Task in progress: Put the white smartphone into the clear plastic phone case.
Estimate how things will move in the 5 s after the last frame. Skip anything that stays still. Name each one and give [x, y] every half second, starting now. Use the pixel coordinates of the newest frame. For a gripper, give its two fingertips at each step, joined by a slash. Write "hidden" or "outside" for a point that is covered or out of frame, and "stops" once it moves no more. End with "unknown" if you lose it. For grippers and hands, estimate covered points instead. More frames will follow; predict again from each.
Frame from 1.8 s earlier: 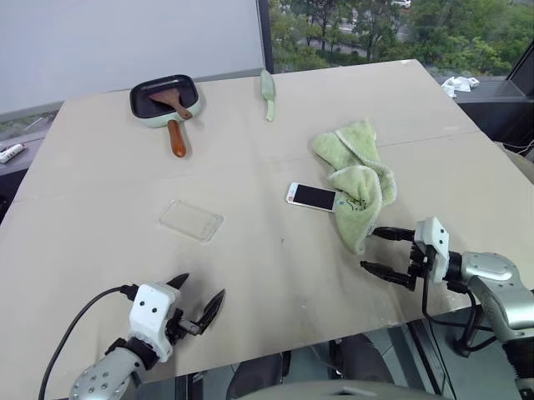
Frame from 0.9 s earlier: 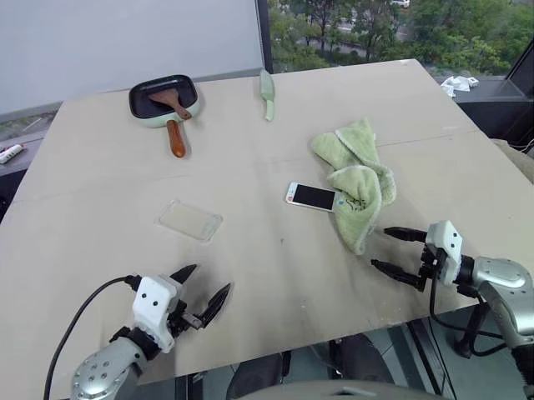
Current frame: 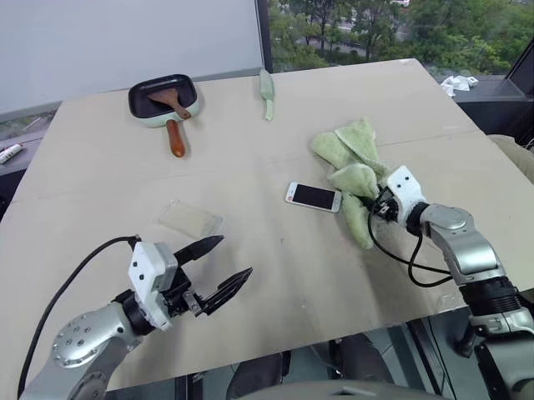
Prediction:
green towel: [355, 177] [411, 136] [430, 134] [434, 144] [437, 145] [434, 144] stops
clear plastic phone case: [191, 221] [183, 224] [180, 225] [184, 223] [186, 222] [183, 223] [183, 226] [187, 229] [190, 231] stops
left gripper: [224, 237]/[253, 268] [233, 224]/[262, 257] [233, 220]/[262, 251] [202, 221]/[234, 246] [189, 220]/[212, 247] [183, 227]/[192, 252] [192, 235]/[195, 250] [215, 237]/[216, 245] [216, 232]/[218, 242] [200, 234]/[202, 244] [194, 237]/[195, 246]
right gripper: [360, 188]/[355, 196] [425, 132]/[422, 137] [440, 126]/[428, 144] [397, 163]/[386, 192] [352, 199]/[345, 236] [336, 204]/[329, 247] [336, 200]/[330, 244] [338, 200]/[331, 244] stops

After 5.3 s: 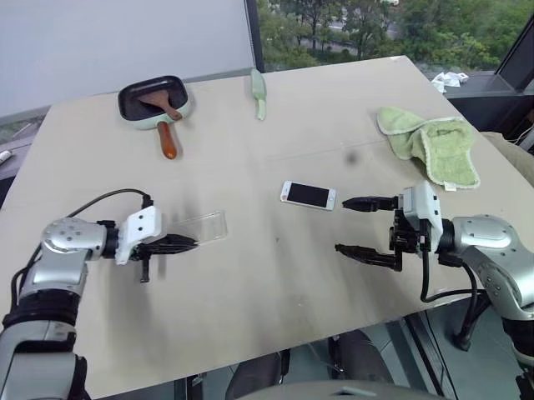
green towel: [431, 144] [431, 144] [431, 144] [427, 144] [422, 144] [417, 143] [417, 143] [416, 144] [414, 146] [421, 143] [426, 141]
clear plastic phone case: [196, 229] [287, 247] [291, 248] [289, 248] stops
white smartphone: [307, 195] [307, 195] [307, 195] [304, 195] [301, 195] [298, 195] [298, 195] [297, 196] [296, 198] [293, 204] [291, 223]
left gripper: [198, 241]/[199, 245] [288, 258]/[289, 262] [300, 244]/[305, 279] [264, 228]/[279, 266] [228, 227]/[252, 259] [197, 227]/[229, 254] [189, 233]/[220, 260] [181, 233]/[210, 261] [181, 227]/[209, 257] [185, 218]/[209, 248] [200, 203]/[219, 235]
right gripper: [341, 203]/[335, 247] [360, 219]/[357, 261] [367, 213]/[365, 255] [348, 199]/[343, 232] [326, 194]/[322, 219] [310, 190]/[306, 208] [314, 184]/[307, 209] [312, 184]/[306, 209] [310, 188]/[305, 210] [307, 192]/[305, 217] [304, 208]/[306, 237]

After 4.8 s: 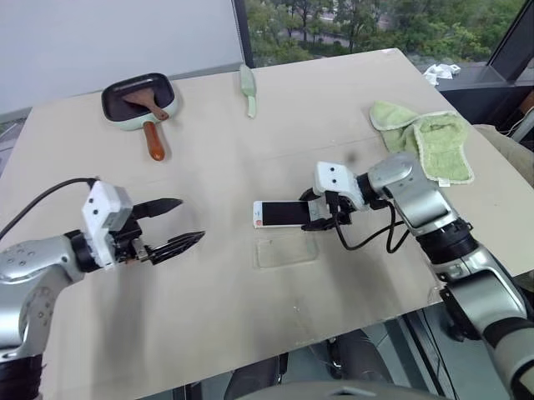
green towel: [426, 141] [426, 141] [426, 141] [426, 141] [428, 143] [432, 146] [432, 147] [433, 147] [435, 147] [436, 147] [440, 148]
clear plastic phone case: [286, 251] [286, 251] [286, 251] [287, 251] [291, 252] [295, 251] [297, 250] [297, 250] [297, 250] [298, 250] [302, 249]
white smartphone: [286, 213] [299, 238] [300, 244] [301, 246] [302, 248] [305, 249] [307, 249] [308, 248] stops
left gripper: [184, 201]/[205, 232] [224, 206]/[239, 241] [251, 217]/[260, 243] [273, 239]/[274, 247] [281, 248]/[281, 252] [285, 245]/[285, 249] [287, 246]/[287, 248] [290, 243]/[290, 246] [250, 248]/[250, 251] [256, 255]/[256, 258] [267, 254]/[267, 257]
right gripper: [300, 198]/[301, 227] [310, 222]/[314, 251] [312, 226]/[317, 256] [313, 228]/[318, 258] [314, 230]/[319, 260] [310, 229]/[314, 272] [329, 233]/[330, 257] [347, 240]/[347, 244] [345, 241]/[345, 243] stops

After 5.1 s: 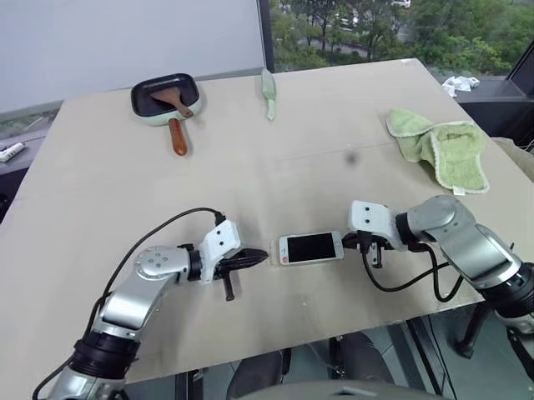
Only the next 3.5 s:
green towel: [441, 148] [441, 149] [440, 149] [437, 147] [432, 147] [429, 151] [427, 157] [431, 149]
left gripper: [269, 253]/[269, 256] [278, 251]/[278, 254] [278, 247]/[278, 250] [285, 247]/[285, 249] [295, 253]/[295, 256] [295, 253]/[295, 256] [292, 253]/[292, 255] [287, 242]/[287, 244]
right gripper: [341, 241]/[341, 243] [338, 236]/[338, 239] [344, 229]/[344, 232] [344, 226]/[344, 229] [328, 232]/[328, 235] [329, 235]/[329, 238] [329, 239]/[329, 242] [349, 225]/[345, 240]

